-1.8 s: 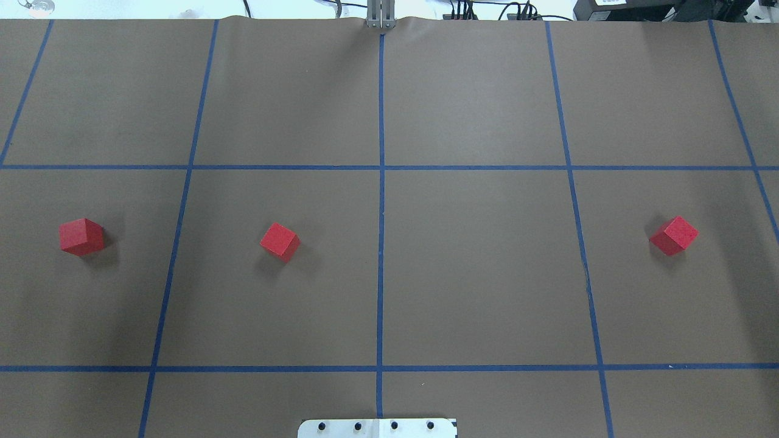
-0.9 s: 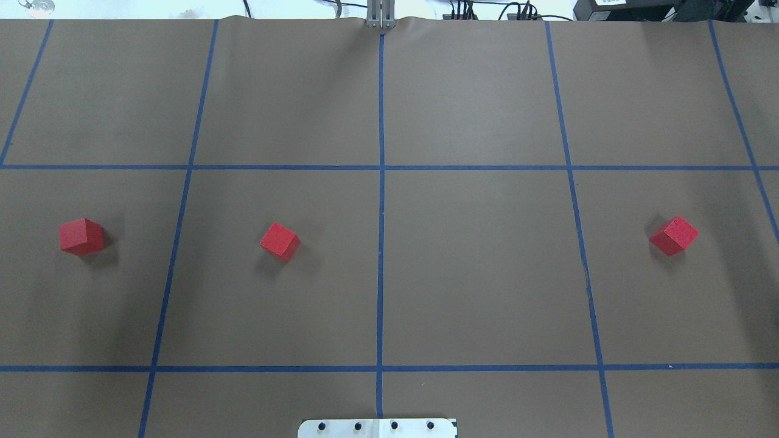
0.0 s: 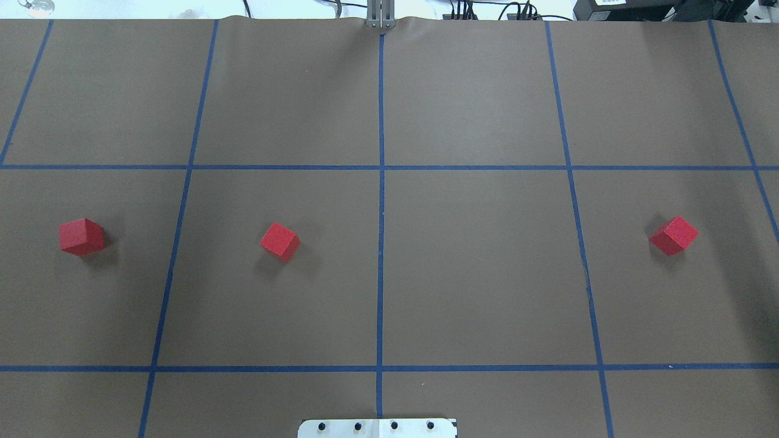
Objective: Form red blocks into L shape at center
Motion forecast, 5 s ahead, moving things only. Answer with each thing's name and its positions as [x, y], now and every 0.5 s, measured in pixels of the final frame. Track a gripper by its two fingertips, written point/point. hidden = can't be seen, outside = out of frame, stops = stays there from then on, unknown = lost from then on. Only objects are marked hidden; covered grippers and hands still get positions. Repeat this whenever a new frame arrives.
robot's left gripper: outside [10, 93]/[44, 110] [155, 128]/[193, 142] [223, 172]/[261, 187] [253, 205]/[291, 224] [256, 220]/[294, 239] [263, 236]/[300, 257] [268, 241]/[305, 262] [267, 239]/[304, 260] [263, 233]/[300, 252] [267, 232]/[303, 250]

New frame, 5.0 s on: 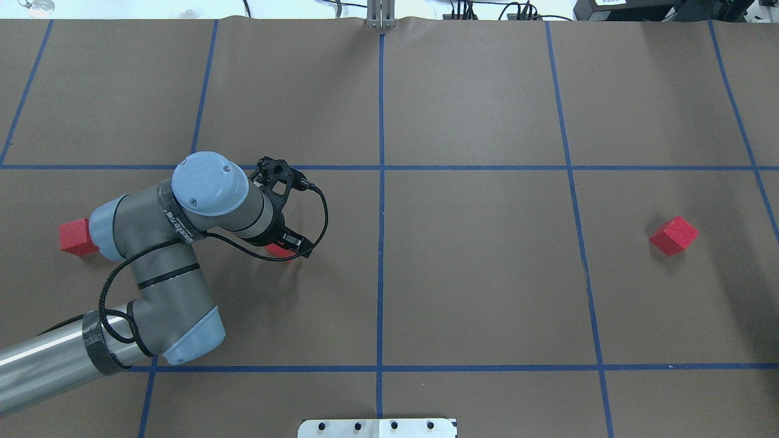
red block: [282, 242] [282, 242] [278, 227] [288, 198] [344, 168] [356, 171] [363, 180] [368, 192] [370, 196] stops
robot's left gripper: [268, 232]/[303, 250] [270, 234]/[303, 250] [269, 224]/[293, 235] [278, 193]/[306, 200] [332, 167]/[360, 167] [344, 164]/[370, 163] [351, 182]/[376, 182] [356, 193]/[381, 194] [358, 198]/[383, 198] [360, 200]/[385, 201] [359, 202]/[389, 203]

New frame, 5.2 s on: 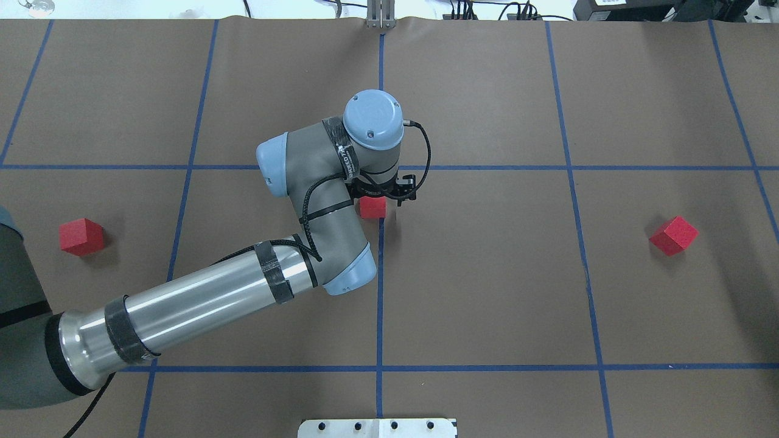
red block: [673, 236] [673, 236] [673, 236] [673, 236] [673, 236] [673, 236] [673, 236] [673, 236] [673, 236] [672, 235] [621, 205]
robot's left gripper: [355, 201]/[396, 202] [360, 181]/[404, 181] [319, 136]/[369, 141] [245, 150]/[296, 157] [193, 138]/[243, 153] stops
robot's right gripper: outside outside outside [737, 189]/[769, 171] [709, 223]/[742, 200] [687, 240]/[719, 216] [671, 241]/[702, 217] [667, 241]/[696, 219] [663, 245]/[689, 224] [665, 245]/[683, 231] [623, 215]/[644, 207]

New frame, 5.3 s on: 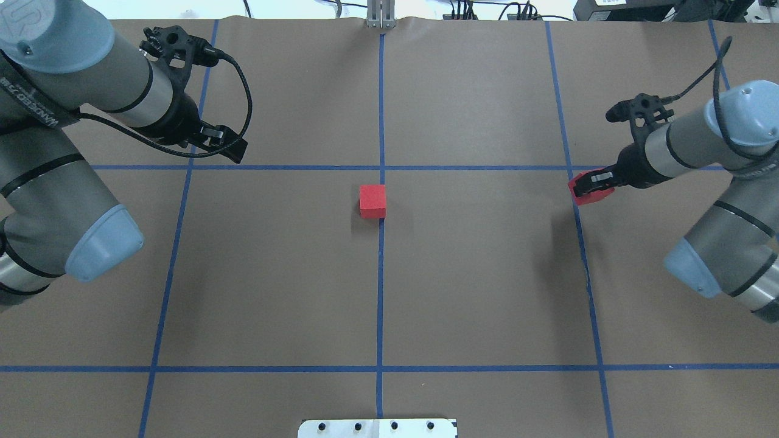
red block: [592, 187] [515, 192] [439, 197] [387, 211] [370, 225] [373, 234] stops
robot's right gripper: [576, 193]/[598, 187] [484, 180]/[510, 179] [418, 193]/[447, 195] [367, 209]/[395, 212] [361, 228]/[388, 230] [360, 237]/[387, 238] stops

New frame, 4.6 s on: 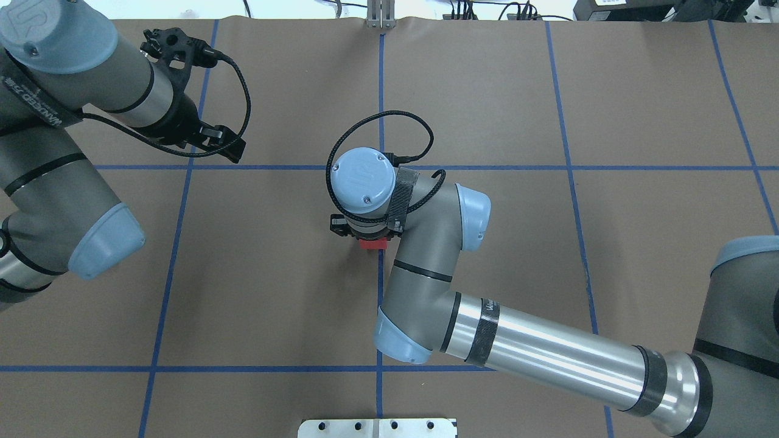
robot's right gripper: [361, 236]/[387, 236] [363, 236]/[389, 236] [363, 236]/[389, 236] [363, 235]/[388, 236] [361, 235]/[386, 235] [361, 233]/[387, 233] [361, 232]/[387, 233] [361, 233]/[387, 233] [359, 233]/[387, 233] [347, 232]/[392, 232] [344, 207]/[392, 209]

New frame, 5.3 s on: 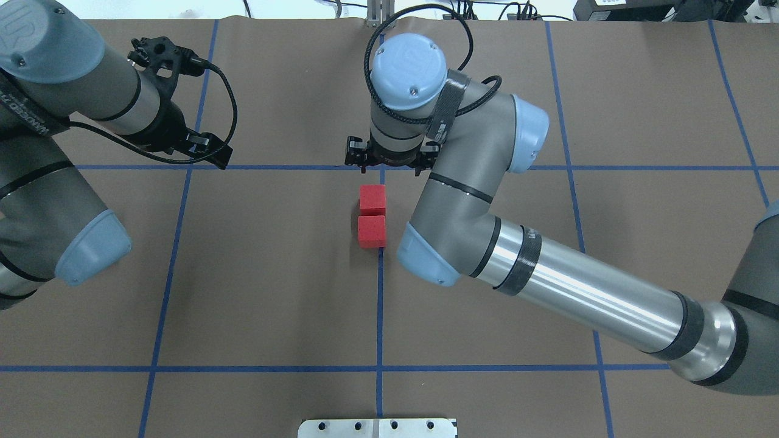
robot's left gripper: [174, 150]/[222, 164] [110, 174]/[155, 189] [41, 188]/[80, 212] [37, 175]/[68, 207] [46, 180]/[74, 211] [47, 200]/[65, 236] [62, 215]/[73, 253] [64, 214]/[74, 252] [67, 214]/[77, 251] [72, 221]/[82, 258] [81, 226]/[89, 259]
robot's right gripper: [368, 168]/[416, 170] [455, 127]/[503, 123] [518, 123]/[564, 113] [532, 125]/[578, 113] stops

